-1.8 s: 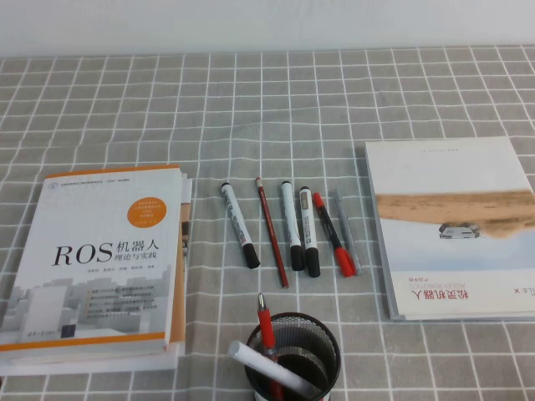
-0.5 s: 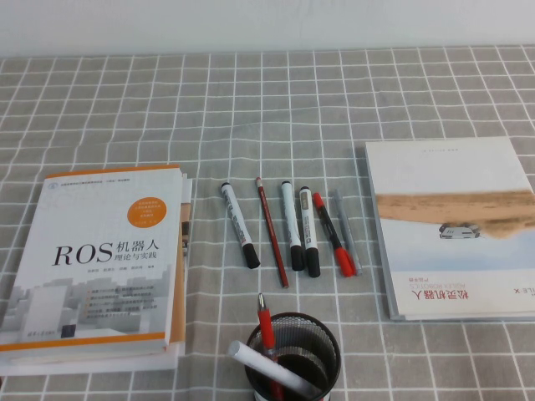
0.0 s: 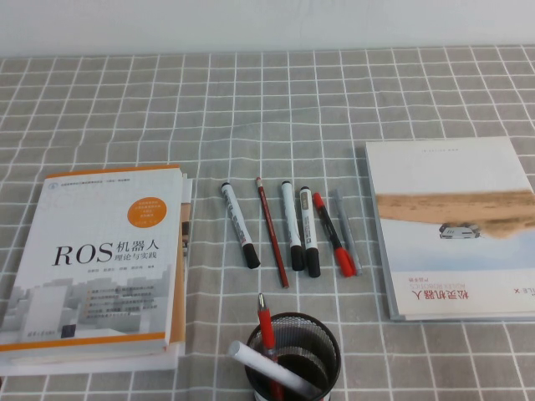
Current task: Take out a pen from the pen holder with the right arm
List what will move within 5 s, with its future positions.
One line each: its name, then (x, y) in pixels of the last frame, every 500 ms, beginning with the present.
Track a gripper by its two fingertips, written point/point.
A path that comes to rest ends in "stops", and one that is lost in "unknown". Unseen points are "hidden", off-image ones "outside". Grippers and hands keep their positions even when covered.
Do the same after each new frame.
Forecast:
white marker pen: (277, 371) (277, 371) (277, 371) (277, 371) (277, 371) (277, 371) (277, 371) (277, 371) (277, 370) (280, 365) (270, 299)
black robot gripper: outside (531, 257)/(533, 242) (440, 254)/(446, 242) (339, 290)/(358, 266) (287, 331)/(314, 290) (243, 355)/(271, 303) (218, 377)/(244, 319) (214, 376)/(236, 324) (217, 360)/(230, 334) (222, 347)/(234, 325) (209, 268)/(224, 246)

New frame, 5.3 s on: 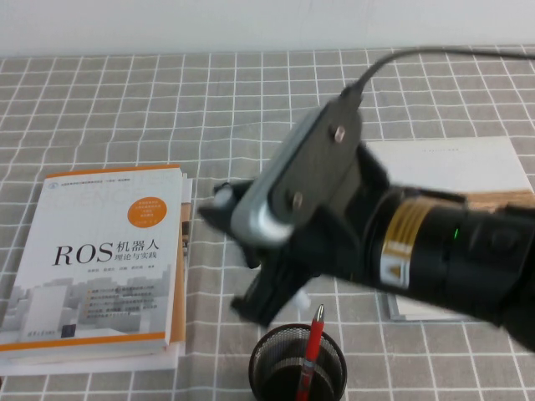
white marker pen: (262, 250) (344, 170) (284, 200) (264, 217) (261, 225) stops
black robot gripper: (199, 211)/(216, 188) (298, 129)/(303, 101) (235, 148)/(234, 135) (213, 168)/(213, 157) (212, 176)/(212, 165) (215, 173)/(215, 162) (309, 160)/(304, 145) (497, 277)/(496, 264) outside outside outside

